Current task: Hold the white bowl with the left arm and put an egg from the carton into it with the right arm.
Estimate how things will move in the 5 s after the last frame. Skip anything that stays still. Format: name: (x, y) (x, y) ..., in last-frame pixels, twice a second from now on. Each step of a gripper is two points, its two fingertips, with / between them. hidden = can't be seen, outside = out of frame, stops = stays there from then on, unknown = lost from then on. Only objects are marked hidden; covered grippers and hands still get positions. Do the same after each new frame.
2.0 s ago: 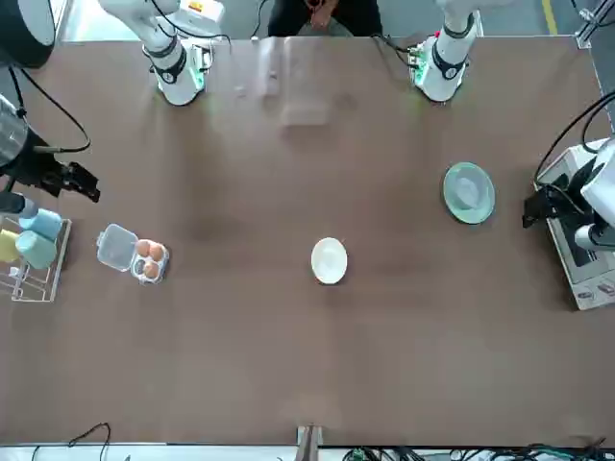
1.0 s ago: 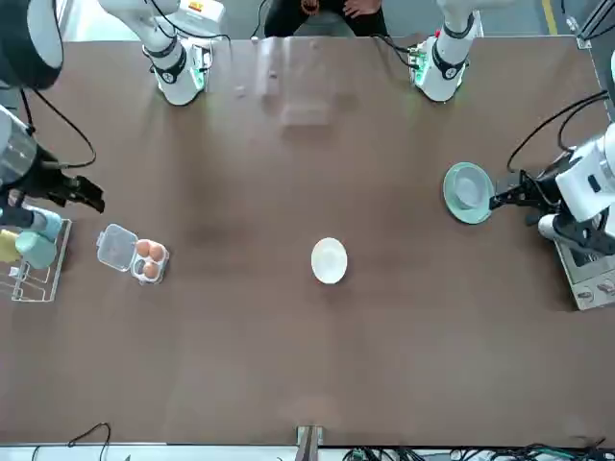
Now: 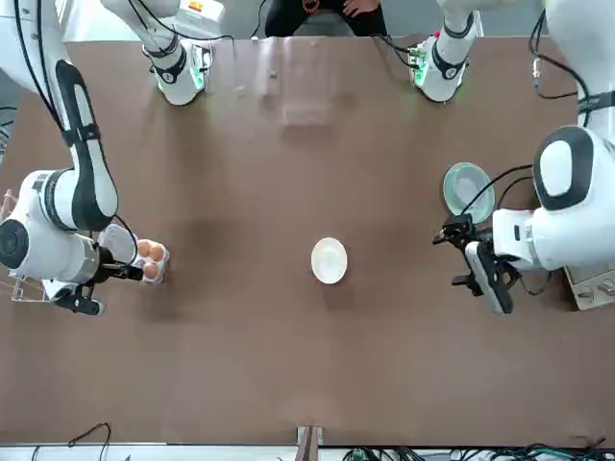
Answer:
left gripper: (140, 280)/(143, 271) (152, 278)/(154, 268) (154, 277)/(156, 267) (157, 273)/(160, 263) (161, 274)/(164, 263) (163, 271)/(167, 261) (163, 271)/(166, 260) (161, 273)/(164, 261) (158, 274)/(162, 263) stops
right gripper: (433, 242)/(453, 283) (406, 257)/(413, 303) (380, 260)/(380, 301) (360, 258)/(358, 296) (347, 254)/(344, 290) (344, 251)/(340, 286) (342, 248)/(337, 283) (341, 246)/(334, 281) stops

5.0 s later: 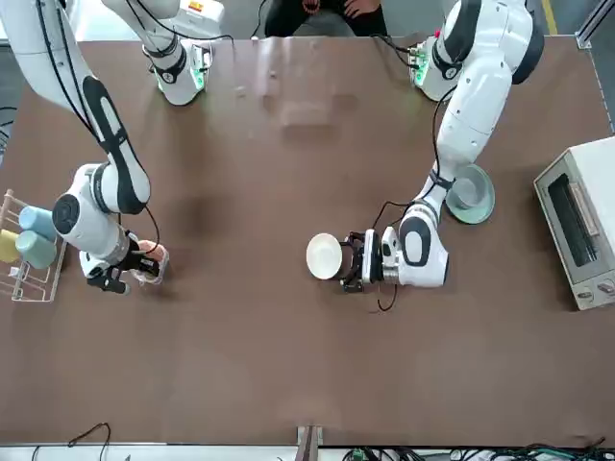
brown egg: (151, 270) (152, 270) (151, 268) (180, 271) (225, 268) (270, 260) (305, 253) (312, 253) (320, 265) (326, 257) (314, 259)
left gripper: (157, 276)/(160, 264) (157, 276)/(160, 265) (156, 274)/(158, 263) (186, 276)/(188, 266) (230, 274)/(233, 264) (274, 264)/(278, 256) (308, 257)/(312, 249) (315, 257)/(320, 249) (322, 257)/(328, 250) (319, 260)/(324, 252) (264, 278)/(265, 265)

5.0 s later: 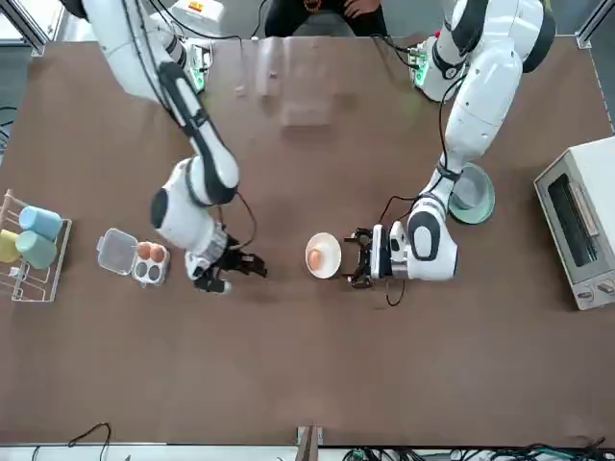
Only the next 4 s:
left gripper: (264, 278)/(265, 265) (199, 256)/(199, 242) (147, 228)/(147, 216) (110, 206)/(110, 194) (99, 205)/(101, 193) (96, 206)/(98, 195) stops
right gripper: (344, 239)/(342, 276) (384, 247)/(385, 287) (426, 248)/(430, 290) (457, 243)/(468, 286) (481, 240)/(509, 269) (504, 216)/(528, 231) (511, 205)/(527, 215) (515, 199)/(524, 206) (518, 194)/(521, 198)

